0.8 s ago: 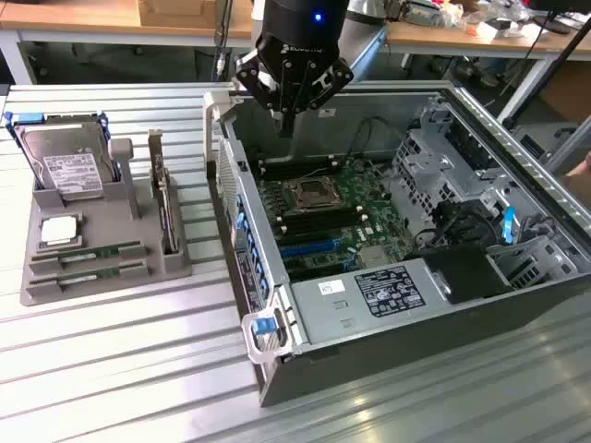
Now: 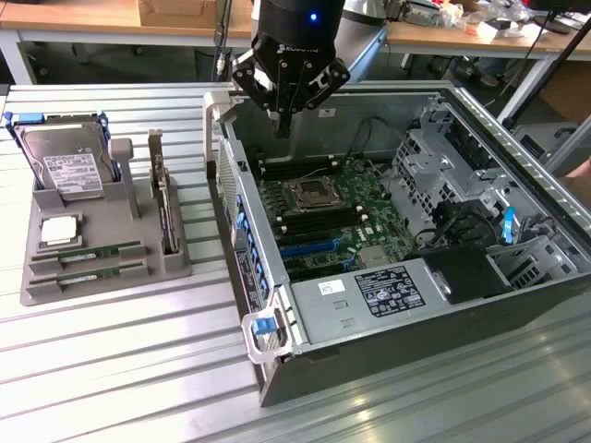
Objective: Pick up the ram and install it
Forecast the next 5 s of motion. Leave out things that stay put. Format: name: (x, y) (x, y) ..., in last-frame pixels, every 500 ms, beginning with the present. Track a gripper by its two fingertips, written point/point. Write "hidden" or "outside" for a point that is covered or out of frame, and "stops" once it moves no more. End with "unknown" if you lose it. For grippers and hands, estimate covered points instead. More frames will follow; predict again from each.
gripper: (281, 133)/(280, 133) (279, 133)/(278, 133) (278, 133)/(277, 133) (277, 133)/(276, 133) (275, 133)/(274, 133) (273, 134)/(272, 134) (271, 134)/(271, 134) (269, 134)/(269, 134) (266, 134)/(266, 134) stops

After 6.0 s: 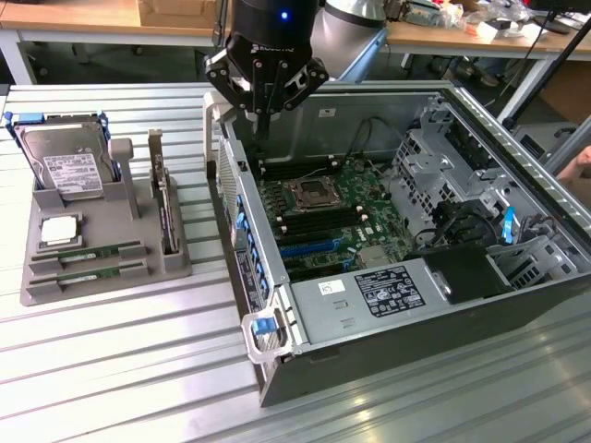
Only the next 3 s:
gripper: (260, 134)/(260, 134) (260, 134)/(259, 134) (258, 134)/(258, 134) (256, 135)/(255, 135) (252, 135)/(252, 135) (250, 135)/(249, 135) (247, 135)/(247, 135)

